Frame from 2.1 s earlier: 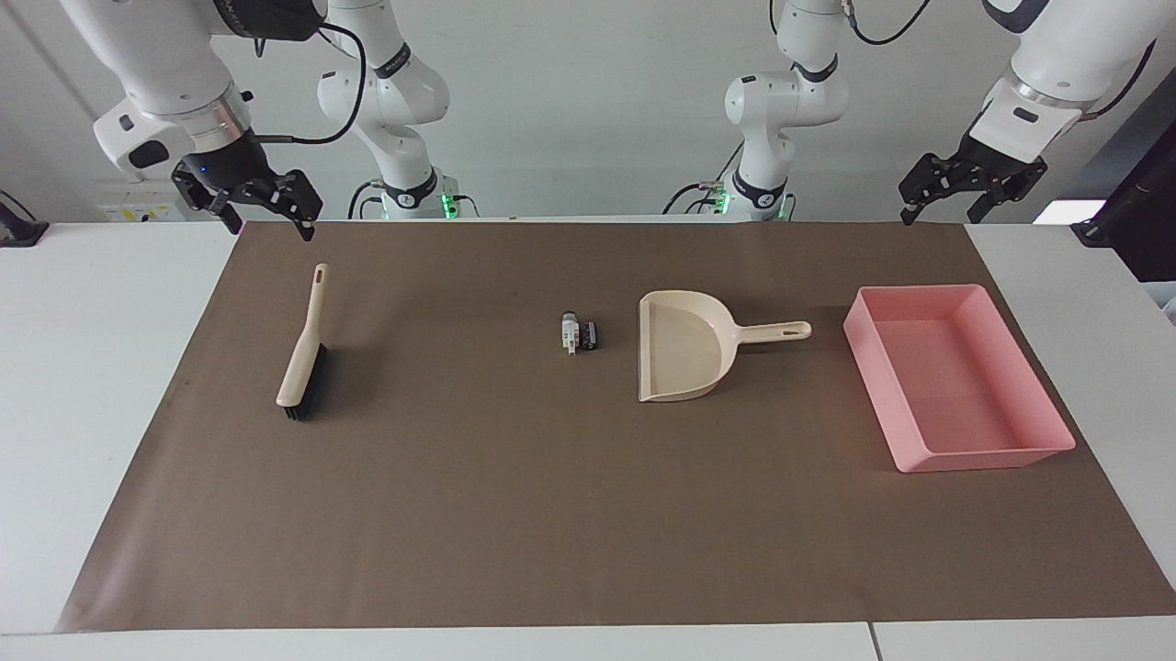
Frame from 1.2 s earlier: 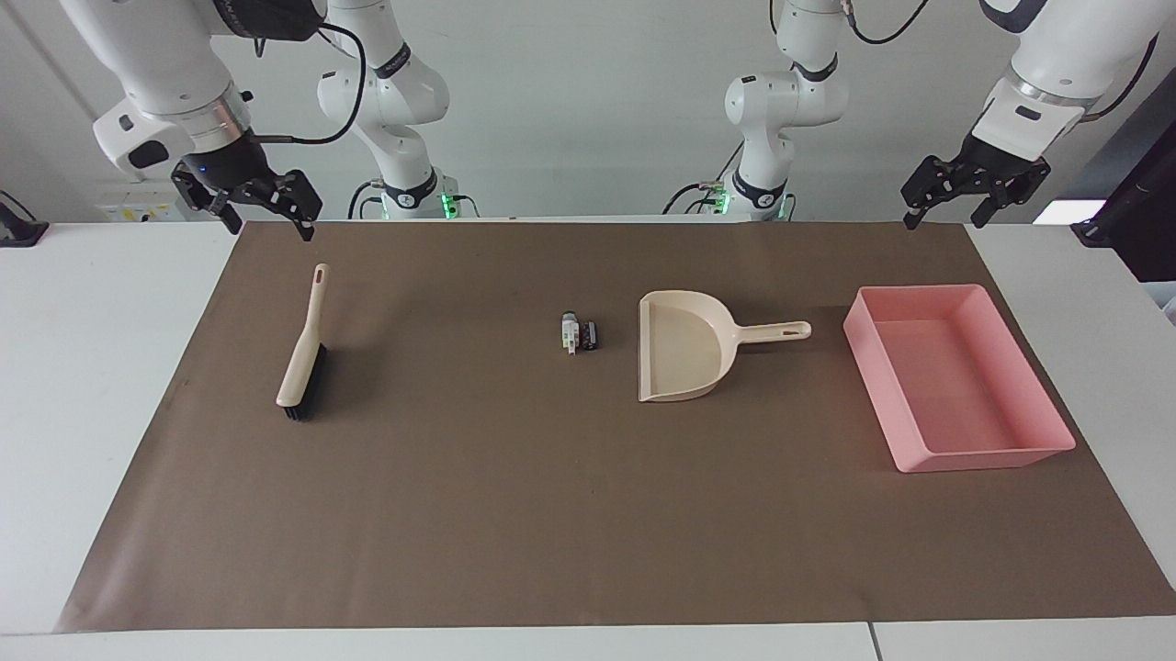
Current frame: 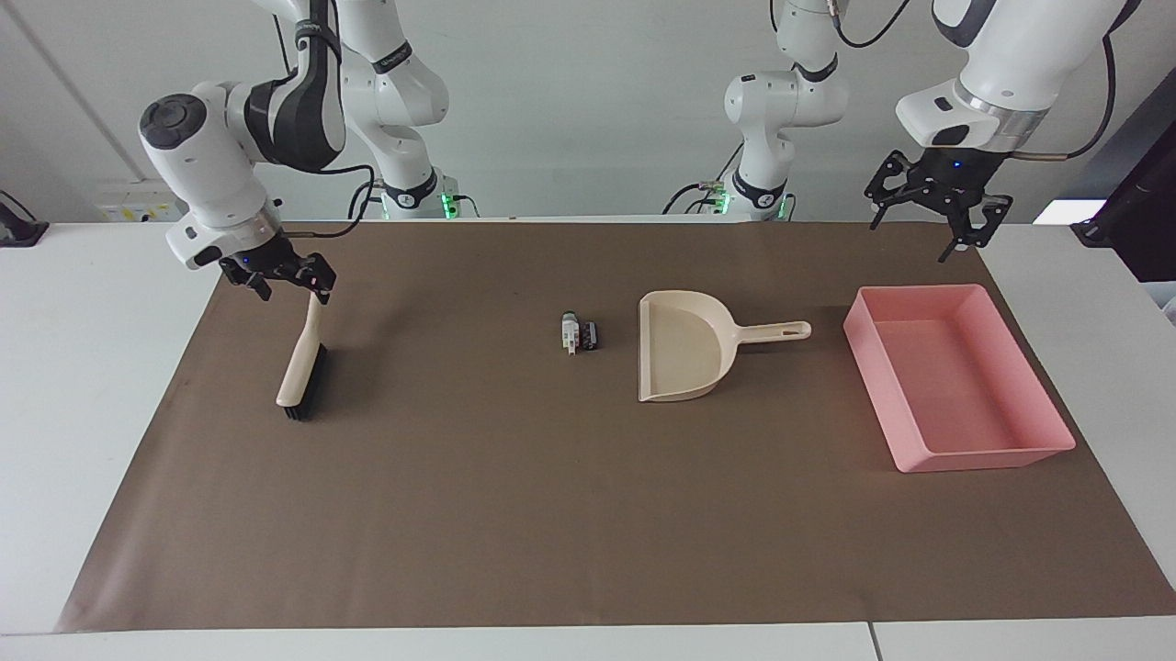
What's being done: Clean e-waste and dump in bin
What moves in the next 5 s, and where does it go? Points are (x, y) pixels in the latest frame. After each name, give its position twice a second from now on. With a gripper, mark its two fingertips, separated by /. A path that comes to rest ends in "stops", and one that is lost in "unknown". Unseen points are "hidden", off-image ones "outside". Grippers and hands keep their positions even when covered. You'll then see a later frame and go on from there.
beige hand brush: (305, 349) (305, 349) (305, 349) (305, 349) (307, 347) (365, 337) (454, 324) (522, 310) (544, 309) (567, 310) (608, 300)
beige dustpan: (700, 343) (700, 343) (700, 343) (700, 343) (700, 343) (701, 345) (702, 347) (700, 339) (670, 328) stops
grey and green push-button switch: (570, 332) (570, 332) (570, 332) (570, 332) (570, 332) (570, 332) (570, 332) (570, 332) (570, 332) (583, 329) (625, 315)
small black electronic component: (588, 336) (588, 336) (588, 336) (588, 336) (588, 336) (588, 336) (588, 336) (588, 336) (588, 336) (598, 336) (650, 334)
robot's left gripper: (880, 226)/(944, 255) (834, 235)/(865, 280) (782, 276)/(797, 318) (754, 304)/(765, 343) (753, 313)/(762, 350) (752, 325)/(758, 343) (753, 328)/(758, 342) (755, 316)/(760, 330) (723, 308)/(726, 322) (715, 307)/(718, 320) (713, 305)/(716, 318)
robot's right gripper: (269, 297)/(323, 300) (279, 309)/(327, 312) (290, 309)/(337, 313) (299, 311)/(335, 314) (314, 310)/(327, 311) (343, 298)/(358, 298) (448, 280)/(462, 280) (512, 265)/(525, 265) (533, 266)/(545, 265) (546, 269)/(558, 268) (599, 256)/(610, 252)

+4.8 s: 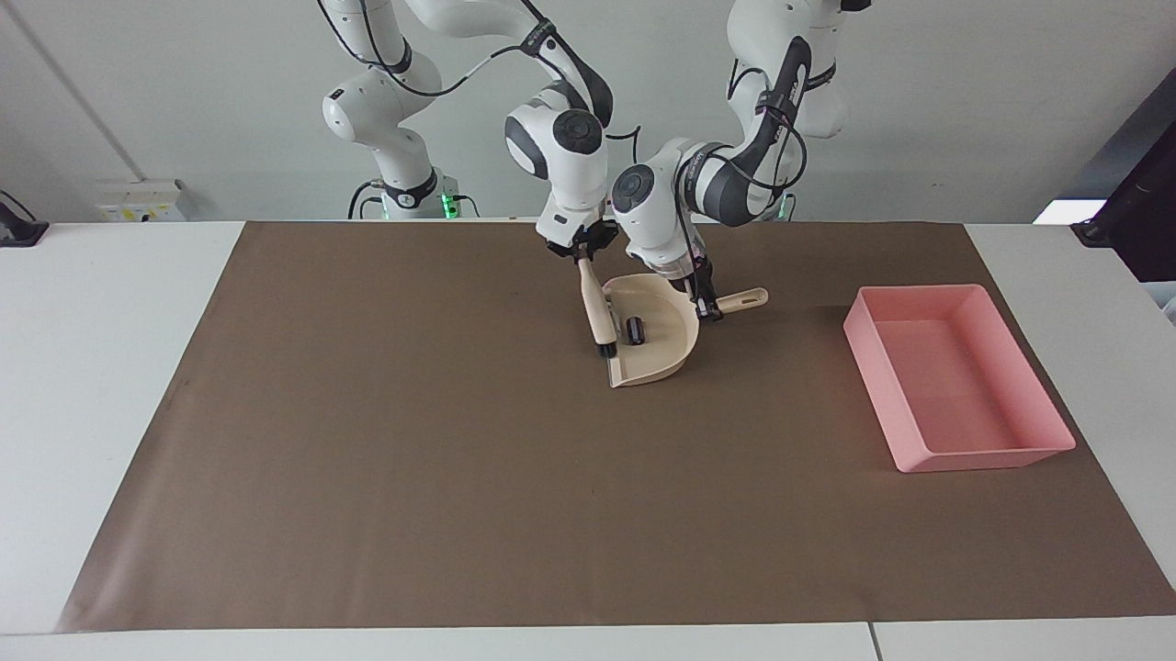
beige hand brush: (597, 301) (628, 298) (625, 289) (515, 293) (393, 319) (312, 359) stops
beige dustpan: (661, 325) (661, 330) (663, 338) (667, 332) (694, 318) (783, 298) (922, 287) (985, 304) (1030, 318) (1061, 318) (1085, 318)
grey and green push-button switch: (610, 318) (651, 311) (654, 317) (657, 314) (682, 300) (768, 280) (902, 268) (966, 286) (1009, 297) (1032, 302) (1010, 319)
small black electronic component: (636, 330) (675, 339) (680, 349) (683, 346) (711, 334) (802, 316) (940, 305) (1009, 317) (1024, 332) (928, 351) hidden
robot's left gripper: (713, 305)/(717, 318) (713, 312)/(716, 325) (715, 324)/(718, 337) (713, 328)/(716, 341) (744, 313)/(748, 327) (849, 289)/(855, 304) (987, 275)/(997, 290) (1058, 285)/(1069, 301) (1115, 286)/(1126, 302) (1155, 282)/(1164, 299) outside
robot's right gripper: (577, 262)/(589, 259) (608, 257)/(620, 252) (605, 248)/(617, 244) (543, 230)/(557, 228) (382, 265)/(396, 265) (313, 317)/(326, 316) (308, 320)/(322, 320) (306, 319)/(319, 319) (300, 318)/(327, 318) (272, 317)/(323, 317) (242, 281)/(300, 289)

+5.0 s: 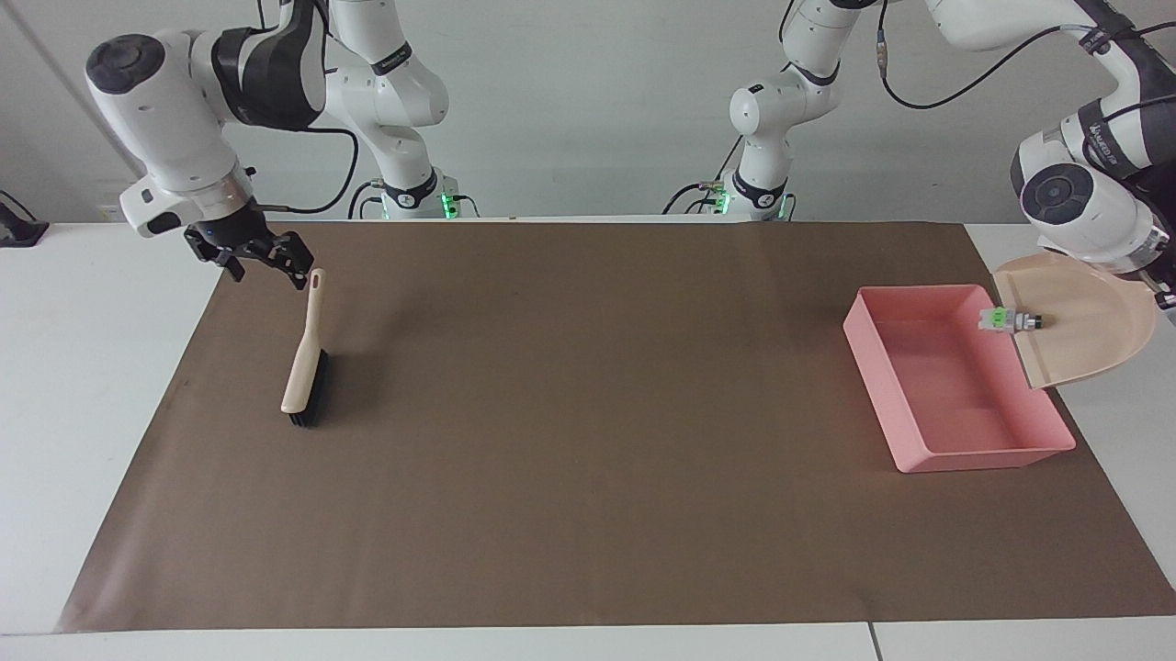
beige dustpan: (1086, 318) (1103, 308) (1009, 308) (854, 323) (722, 328) (695, 336) stops
grey and green push-button switch: (1009, 319) (948, 351) stops
robot's left gripper: outside outside (1097, 269)/(1108, 286) (922, 308)/(926, 324) (781, 316)/(784, 331) (752, 327)/(753, 341) (746, 326)/(747, 342) (770, 286)/(797, 320) (814, 287)/(866, 290) (905, 272)/(961, 267) (928, 227)/(988, 221)
robot's right gripper: (241, 277)/(299, 285) (195, 225)/(259, 237) (207, 243)/(271, 254) (229, 242)/(296, 250) stops

